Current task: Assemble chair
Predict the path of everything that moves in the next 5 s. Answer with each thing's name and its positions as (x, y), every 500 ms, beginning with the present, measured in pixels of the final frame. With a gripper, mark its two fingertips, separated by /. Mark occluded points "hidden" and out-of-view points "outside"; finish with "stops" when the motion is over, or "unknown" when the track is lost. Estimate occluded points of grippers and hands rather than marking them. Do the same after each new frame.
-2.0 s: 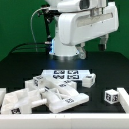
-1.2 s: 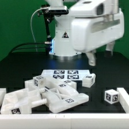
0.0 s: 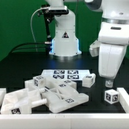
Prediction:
white cube chair nut: (112, 97) (112, 97) (112, 97) (112, 97) (110, 93) (104, 74) (105, 73) (105, 74) (107, 76) stops
gripper: (110, 85)/(114, 76) (113, 94)/(114, 84) (111, 102)/(113, 91) (110, 104)/(112, 94) (108, 99)/(109, 92) (102, 76)/(104, 71) (104, 76)/(106, 72) (102, 76)/(105, 72) (107, 79)/(109, 75) (105, 79)/(109, 73) (93, 72)/(100, 65)

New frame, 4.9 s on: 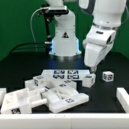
white cube chair nut: (40, 82) (40, 82) (40, 82) (40, 82) (40, 82) (40, 82) (40, 82) (40, 82) (40, 80) (29, 66) (24, 69)
gripper: (95, 72)/(100, 64) (93, 72)/(99, 65) (79, 66)/(85, 58) (64, 66)/(73, 58) (56, 65)/(64, 56) (36, 70)/(47, 61) (35, 80)/(45, 70) (33, 88)/(44, 77) (37, 84)/(41, 80) (26, 70)/(30, 66) (25, 70)/(28, 66)

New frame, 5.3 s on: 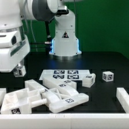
white cube chair nut: (20, 71) (15, 76) (18, 79) (19, 80) stops
gripper: (17, 74)/(20, 71) (12, 79)/(14, 76) (16, 82)/(19, 79) (14, 84)/(21, 77) (18, 80)/(30, 72) (22, 82)/(35, 74) (23, 83)/(39, 76) (42, 80)/(58, 74) (45, 81)/(61, 75) (55, 83)/(66, 78) (56, 87)/(66, 81)

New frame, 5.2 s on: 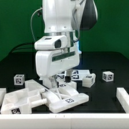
white chair leg: (67, 84) (71, 84) (74, 83) (77, 82) stops
white chair backrest: (57, 93) (57, 93) (57, 93) (57, 93) (58, 93) (58, 93) (57, 91) (53, 86) (51, 84) (46, 83) (45, 82)
white chair seat with pegs: (22, 102) (22, 102) (22, 102) (22, 102) (23, 101) (24, 101) (24, 101) (25, 104) (24, 104) (22, 105) (21, 105)
gripper: (56, 87)/(66, 82) (62, 87)/(72, 82) (66, 84)/(77, 79) (63, 83)/(74, 78) (56, 83)/(67, 78) (52, 89)/(64, 83) (55, 87)/(61, 85) (50, 82)/(57, 80) (48, 79)/(54, 77) (44, 78)/(51, 77) (43, 78)/(52, 77)

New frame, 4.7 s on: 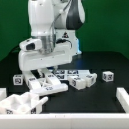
gripper: (44, 78)/(51, 77) (41, 79)/(54, 76) (41, 71)/(58, 67) (38, 72)/(56, 68) (39, 68)/(58, 66) (30, 72)/(49, 70) (24, 73)/(43, 71) (12, 81)/(31, 80) (10, 84)/(29, 83) (7, 94)/(27, 94) (7, 102)/(27, 102)

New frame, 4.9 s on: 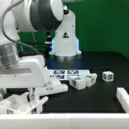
white chair seat with pegs: (22, 105) (26, 105) (31, 103) (33, 103) (34, 103) (34, 103) (41, 103) (66, 105) (75, 105) (89, 106) (101, 106)
gripper: (7, 100)/(28, 101) (12, 102)/(23, 102) (17, 102)/(18, 102) (18, 100)/(19, 100) (18, 100)/(19, 100) (18, 100)/(19, 100) (22, 101)/(23, 101) (42, 104)/(43, 104) (50, 104)/(51, 104) (75, 106)/(76, 106) (81, 106)/(82, 106)

